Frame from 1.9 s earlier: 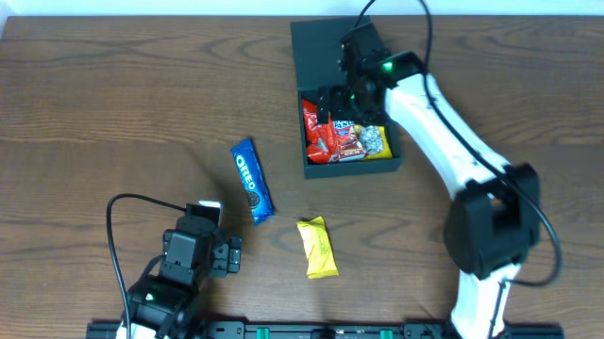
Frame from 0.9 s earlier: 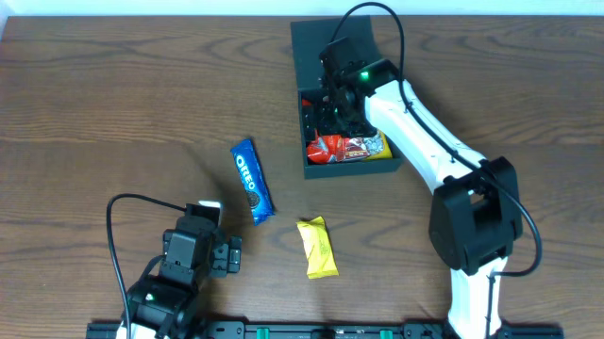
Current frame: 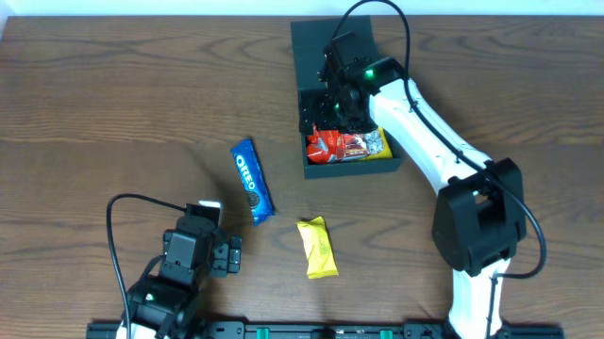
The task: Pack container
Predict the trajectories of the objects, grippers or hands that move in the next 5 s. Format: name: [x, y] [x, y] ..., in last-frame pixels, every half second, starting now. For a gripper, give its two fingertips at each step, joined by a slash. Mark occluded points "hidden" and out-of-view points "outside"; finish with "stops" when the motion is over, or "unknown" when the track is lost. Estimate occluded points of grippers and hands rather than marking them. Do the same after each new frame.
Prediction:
robot's left gripper: [189, 233]/[234, 238] [189, 233]/[234, 238] [189, 233]/[234, 238] [189, 233]/[234, 238] [189, 233]/[234, 238] [189, 233]/[234, 238] [189, 233]/[234, 239] [189, 233]/[234, 239] [189, 233]/[234, 239] [189, 233]/[234, 239] [201, 205]/[248, 211]
robot's right gripper: [302, 128]/[343, 128] [297, 125]/[338, 123] [300, 126]/[341, 124] [317, 106]/[365, 100] [372, 150]/[428, 143] [410, 214]/[459, 213] [424, 230]/[472, 234] [431, 243]/[479, 246] stops

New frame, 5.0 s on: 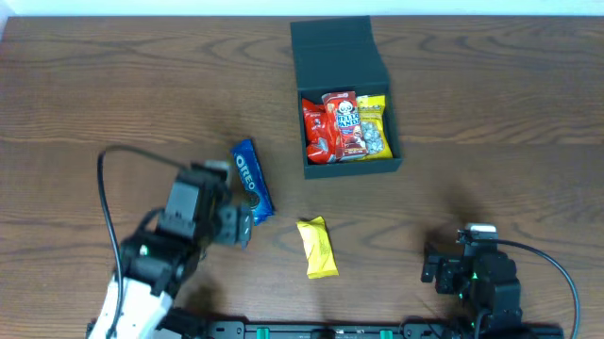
blue Oreo pack: [252, 182] [252, 182] [252, 182] [252, 182] [252, 182] [253, 182] [253, 182] [254, 183] [261, 164] [298, 123] [312, 122]
robot's left gripper: [201, 205]/[248, 211] [230, 183]/[275, 172] [227, 179]/[268, 163] [232, 191]/[269, 173] [234, 195]/[273, 180] [246, 190]/[263, 184] [248, 189]/[261, 185] [249, 189]/[260, 186] [255, 173]/[264, 171] [295, 124]/[306, 125] [312, 125]/[321, 125]

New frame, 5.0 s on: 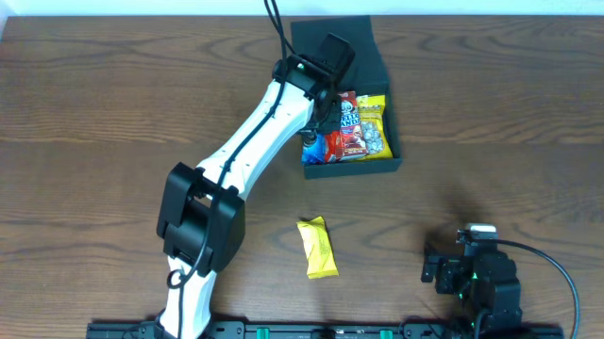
robot's left gripper: [312, 125]/[321, 125] [315, 129]/[324, 128] [313, 136]/[326, 134] [295, 138]/[336, 135] [291, 115]/[336, 114] [265, 132]/[309, 139] [276, 193]/[324, 201] [283, 227]/[327, 229] [297, 243]/[340, 238] [293, 245]/[334, 239] [298, 243]/[333, 239]

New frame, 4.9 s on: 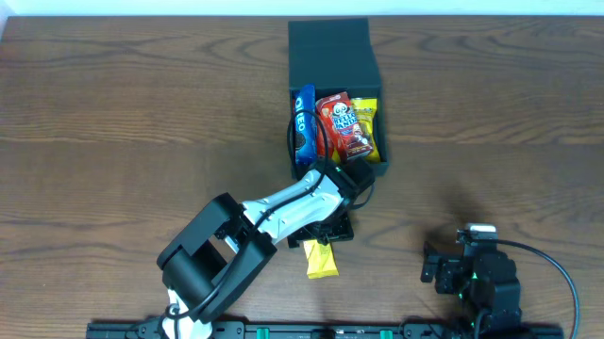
small yellow snack bar: [317, 248] [318, 247] [318, 246] [323, 241] [347, 207] [363, 141] [371, 125] [372, 126] [372, 126] [369, 130] [370, 135]
robot's left gripper: [298, 243]/[333, 238] [305, 242]/[326, 240] [308, 242]/[323, 240] [316, 237]/[328, 237] [341, 202]/[353, 203] [359, 125]/[371, 125] [369, 113]/[382, 113] [371, 114]/[383, 113] [365, 121]/[380, 119] [348, 119]/[385, 113] [348, 100]/[395, 99]

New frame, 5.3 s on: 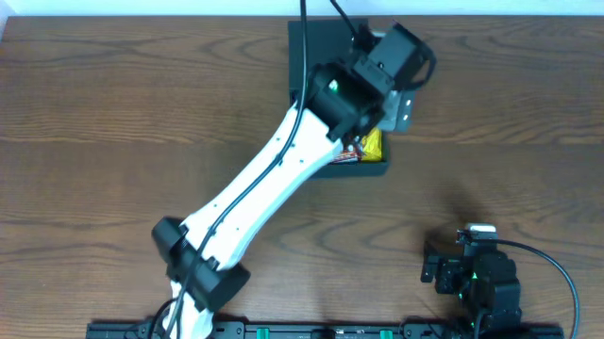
robot's left gripper: [337, 97]/[389, 106] [272, 116]/[325, 135] [211, 179]/[262, 194] [217, 177]/[268, 191] [219, 178]/[270, 192] [219, 177]/[270, 192] [221, 175]/[273, 189] [222, 174]/[273, 188] [225, 169]/[277, 183] stops
robot's right gripper: [428, 244]/[475, 246] [428, 244]/[475, 246] [428, 244]/[475, 246] [428, 244]/[475, 246] [427, 234]/[473, 238] [423, 210]/[468, 210] [410, 172]/[456, 181] [389, 186]/[431, 200] [401, 158]/[448, 172] [390, 152]/[434, 162] [379, 153]/[424, 158]

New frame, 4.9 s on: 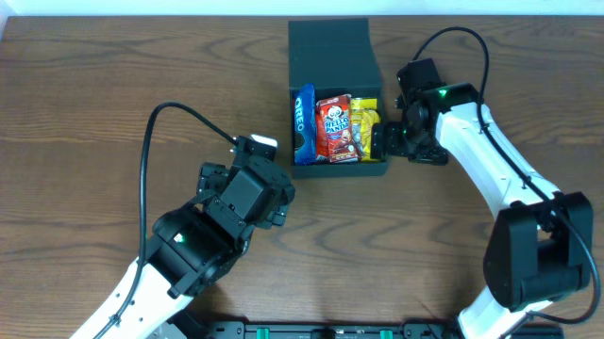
blue Oreo pack: [305, 124] [305, 124] [304, 126] [308, 137] [312, 145] stops
small yellow snack bar: [370, 135] [370, 135] [370, 139] [367, 162] [367, 176] [371, 181] stops
dark box with hinged lid: [337, 99] [337, 99] [337, 101] [348, 119] [356, 131] stops
red Hello Panda packet: [337, 128] [337, 128] [338, 132] [338, 152] [339, 163] stops
red snack bag: [318, 131] [318, 131] [317, 133] [317, 147] [318, 156] stops
yellow candy bag: [361, 130] [361, 130] [362, 134] [363, 155] [365, 169] stops
robot's left gripper: [225, 169]/[277, 183] [225, 169]/[277, 183] [225, 169]/[277, 183] [225, 169]/[277, 183] [225, 169]/[277, 183] [231, 160]/[283, 173] [236, 77]/[285, 89] [290, 58]/[322, 57] [299, 47]/[311, 28] [318, 75]/[338, 56] [308, 76]/[331, 60]
robot's right gripper: [377, 153]/[421, 158] [385, 153]/[430, 158] [374, 162]/[418, 165] [365, 188]/[410, 186] [370, 209]/[415, 209] [376, 202]/[426, 205] [381, 205]/[432, 210] [380, 200]/[430, 209] [380, 198]/[431, 207] [383, 195]/[434, 204] [384, 193]/[435, 202]

